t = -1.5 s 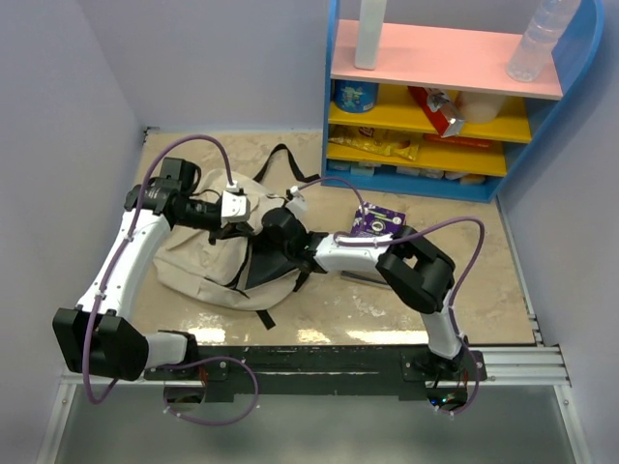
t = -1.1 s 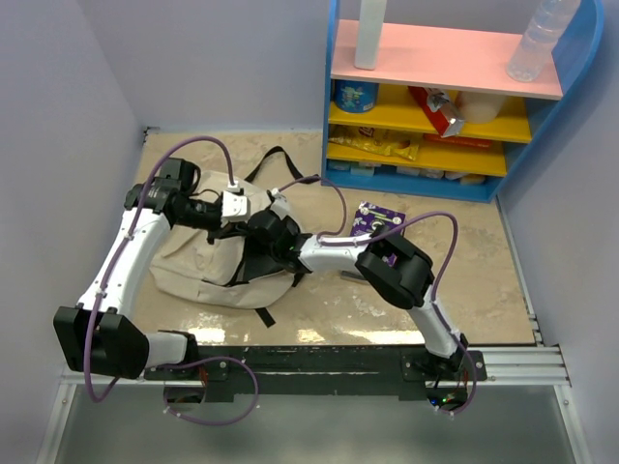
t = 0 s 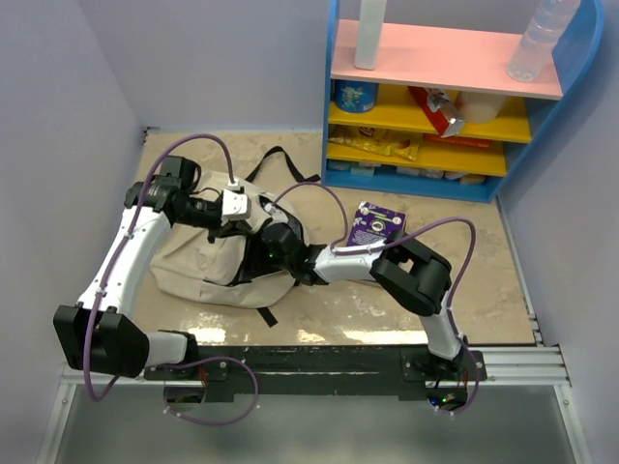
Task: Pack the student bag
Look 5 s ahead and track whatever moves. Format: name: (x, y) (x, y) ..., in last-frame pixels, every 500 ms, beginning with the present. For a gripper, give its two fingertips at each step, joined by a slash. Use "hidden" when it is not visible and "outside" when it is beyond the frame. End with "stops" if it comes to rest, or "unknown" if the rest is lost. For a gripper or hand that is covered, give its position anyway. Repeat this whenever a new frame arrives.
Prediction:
purple book: (373, 240) (373, 240) (373, 240) (373, 240) (373, 240) (373, 240) (373, 240) (373, 240) (373, 240) (375, 241) (386, 242)
robot's right gripper: (242, 263)/(242, 263) (257, 245)/(270, 246) (358, 208)/(382, 217) (382, 233)/(407, 243) (406, 227)/(410, 230) (413, 232)/(423, 240) (400, 230)/(411, 238) (359, 206)/(365, 208) (338, 223)/(342, 223) (346, 228)/(349, 229) (346, 221)/(362, 224)

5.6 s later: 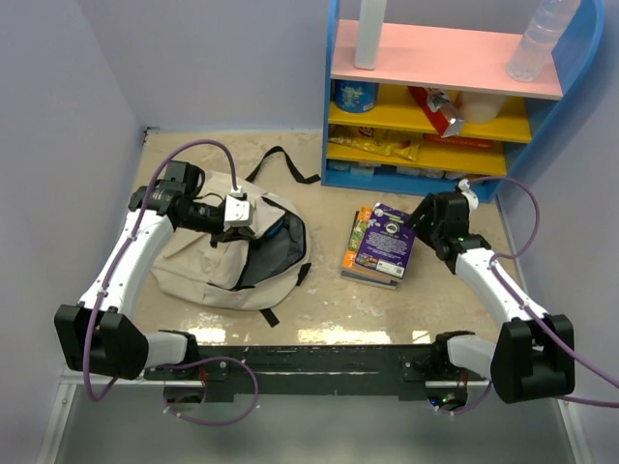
purple book: (386, 242) (384, 239) (376, 235) (346, 239) (295, 247) (264, 246) (253, 237) hidden hidden hidden hidden
robot's right gripper: (406, 219)/(423, 233) (397, 234)/(410, 247) (404, 234)/(405, 236) (361, 229)/(363, 231) (302, 237)/(304, 239) (268, 222)/(270, 224) (251, 211)/(254, 213) (224, 230)/(227, 232) (236, 237)/(253, 243) (306, 214)/(312, 215) (335, 224)/(336, 224)

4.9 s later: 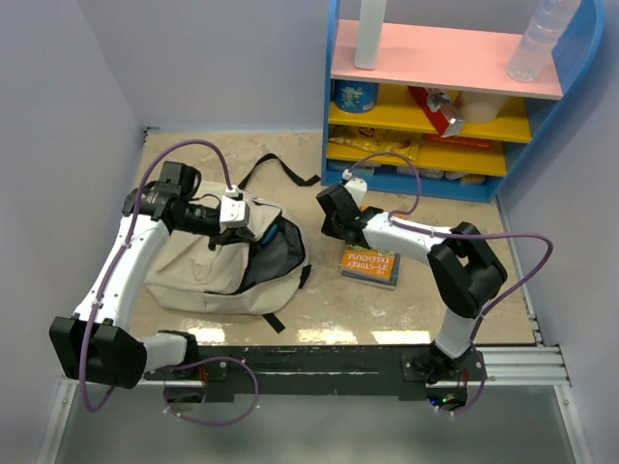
orange and green book: (373, 244) (373, 244) (384, 246) (386, 247) (386, 247) (385, 247) (358, 235) (348, 230) stops
dark blue book: (372, 250) (372, 250) (381, 253) (383, 254) (383, 254) (382, 254) (357, 243) (351, 240) stops
robot's right gripper: (330, 226)/(331, 226) (347, 229)/(347, 229) (357, 232)/(357, 232) (363, 227)/(366, 228) (423, 228)/(426, 231) (423, 266)/(423, 266) (384, 258)/(384, 258) (386, 239)/(386, 239) (332, 196)/(332, 196) (313, 211)/(313, 211) (322, 221)/(322, 221)

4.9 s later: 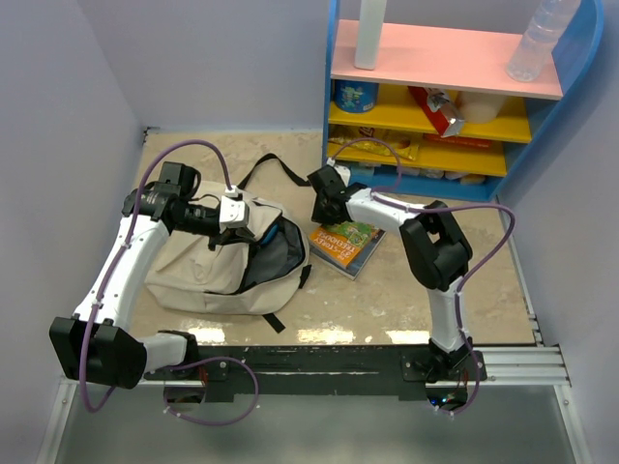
orange and green book: (348, 230) (364, 230) (368, 232) (369, 232) (369, 232) (369, 232) (370, 225) (327, 238) (288, 255) (266, 255) (255, 238)
robot's right gripper: (320, 220)/(320, 220) (336, 222)/(336, 222) (342, 220)/(342, 220) (355, 195)/(372, 203) (390, 216)/(413, 234) (375, 232)/(391, 250) (381, 235)/(384, 239) (335, 242)/(337, 244) (301, 250)/(303, 253) (271, 243)/(273, 246) (254, 229)/(255, 232)

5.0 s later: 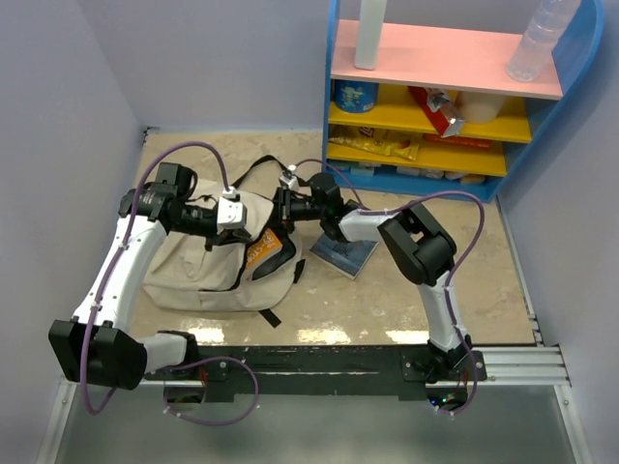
beige backpack: (224, 247) (232, 243) stops
orange and green book: (254, 238) (256, 240) (264, 244) (262, 230) (257, 230) (252, 237) hidden (228, 247) hidden hidden hidden
robot's right gripper: (250, 226)/(252, 229) (261, 218)/(264, 221) (271, 226)/(272, 230) (266, 219)/(266, 224) (260, 221)/(260, 226) (259, 231)/(262, 235) (242, 233)/(246, 235) (258, 253)/(264, 255) (249, 255)/(249, 255) (320, 208)/(335, 218) (375, 228)/(392, 241)

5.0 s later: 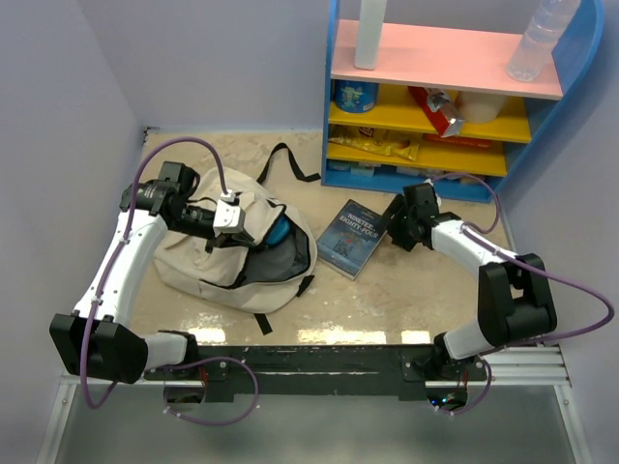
dark blue book: (351, 240) (351, 240) (341, 236) (333, 233) (324, 230) (333, 230) (367, 235) (387, 234) (384, 234) (358, 240) (331, 245)
robot's right gripper: (375, 227)/(392, 240) (366, 235)/(379, 247) (359, 235)/(365, 241) (349, 230)/(357, 236) (342, 230)/(345, 232) (353, 231)/(353, 231) (401, 234)/(401, 235) (401, 220)/(401, 220) (416, 220)/(416, 220) (399, 212)/(399, 213) (356, 227)/(356, 227)

